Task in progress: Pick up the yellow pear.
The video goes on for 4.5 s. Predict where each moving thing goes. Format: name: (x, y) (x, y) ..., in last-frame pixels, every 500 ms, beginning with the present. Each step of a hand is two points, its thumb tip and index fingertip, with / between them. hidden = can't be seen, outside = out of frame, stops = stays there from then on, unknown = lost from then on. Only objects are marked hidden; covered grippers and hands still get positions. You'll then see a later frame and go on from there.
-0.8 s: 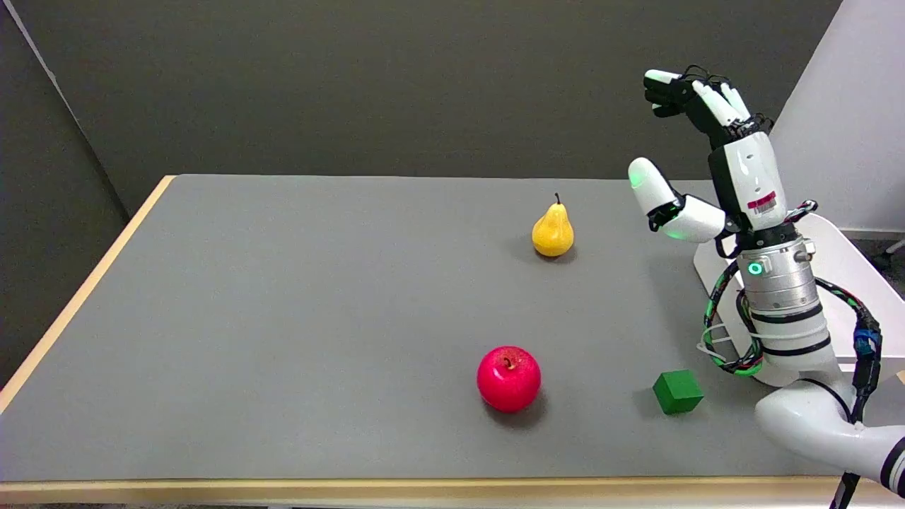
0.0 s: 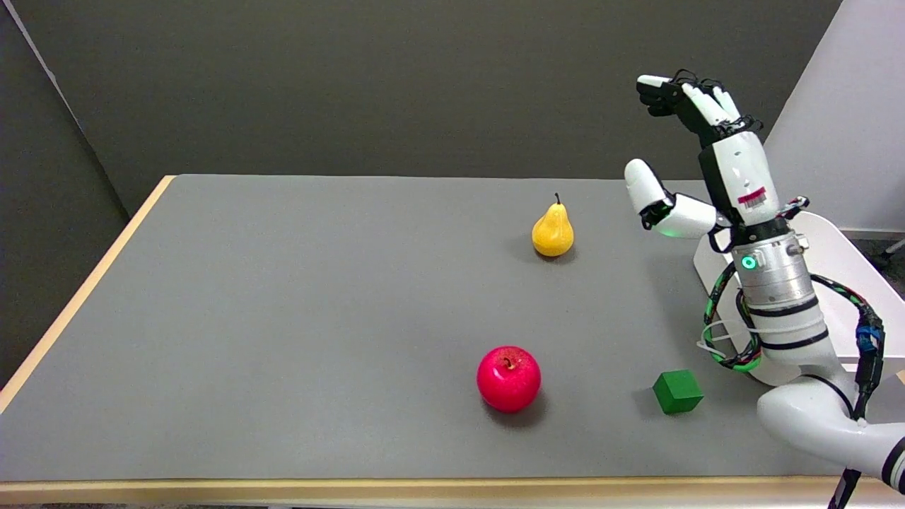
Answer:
white robot hand: (632, 165)/(641, 81) (604, 170)/(620, 104) (571, 181)/(593, 133) (547, 207)/(565, 160) (530, 225)/(546, 177) (521, 233)/(533, 185) (519, 238)/(526, 197) (519, 246)/(523, 216) (516, 252)/(526, 222) (515, 256)/(527, 225)

